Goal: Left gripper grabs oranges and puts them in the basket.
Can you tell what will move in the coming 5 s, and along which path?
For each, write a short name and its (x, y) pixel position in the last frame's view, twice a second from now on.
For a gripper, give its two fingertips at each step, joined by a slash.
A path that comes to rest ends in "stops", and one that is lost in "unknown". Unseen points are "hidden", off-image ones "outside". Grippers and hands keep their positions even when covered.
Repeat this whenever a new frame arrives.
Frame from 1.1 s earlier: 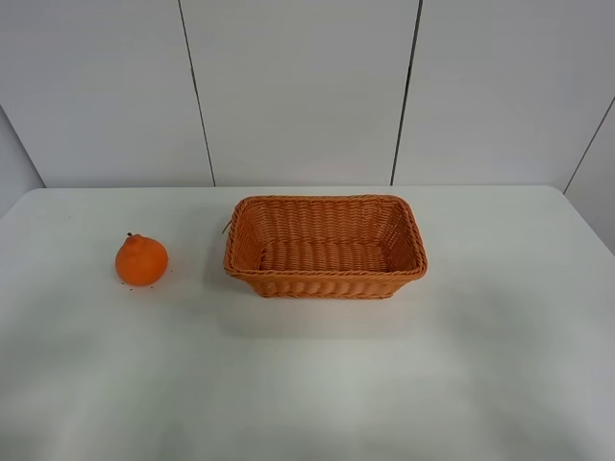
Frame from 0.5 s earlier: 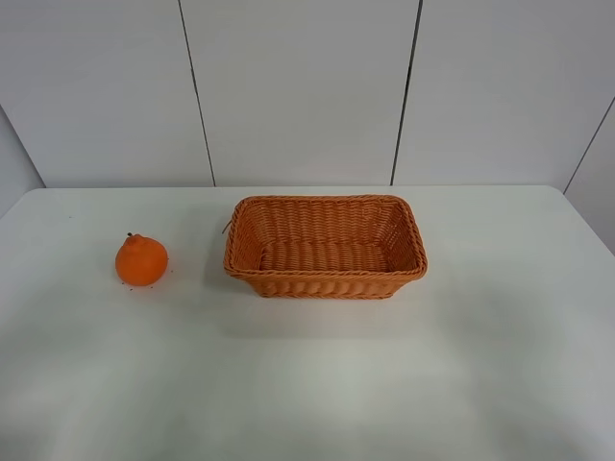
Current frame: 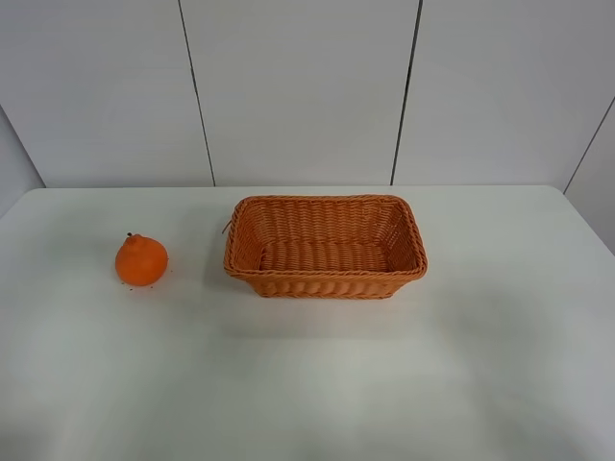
orange fruit: (141, 260) (141, 260) (143, 261) (145, 262) (137, 255) (119, 171) (244, 185) (291, 219) (308, 250) (307, 244) (307, 244)
left gripper: outside (71, 197)/(123, 191) (89, 219)/(138, 214) (121, 259)/(165, 255) (118, 244)/(141, 250) (96, 156)/(125, 168) (224, 169)/(249, 183) (270, 202)/(302, 216) (282, 229)/(325, 242) (258, 196)/(306, 207) (176, 164)/(224, 169)

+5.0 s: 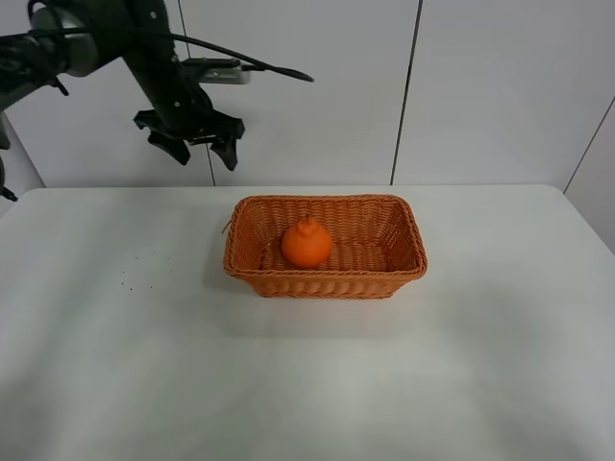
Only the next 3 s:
left gripper: (184, 164)/(232, 170) (94, 161)/(144, 160) (70, 157)/(125, 154) (23, 206)/(65, 202) (0, 267)/(19, 262) outside outside

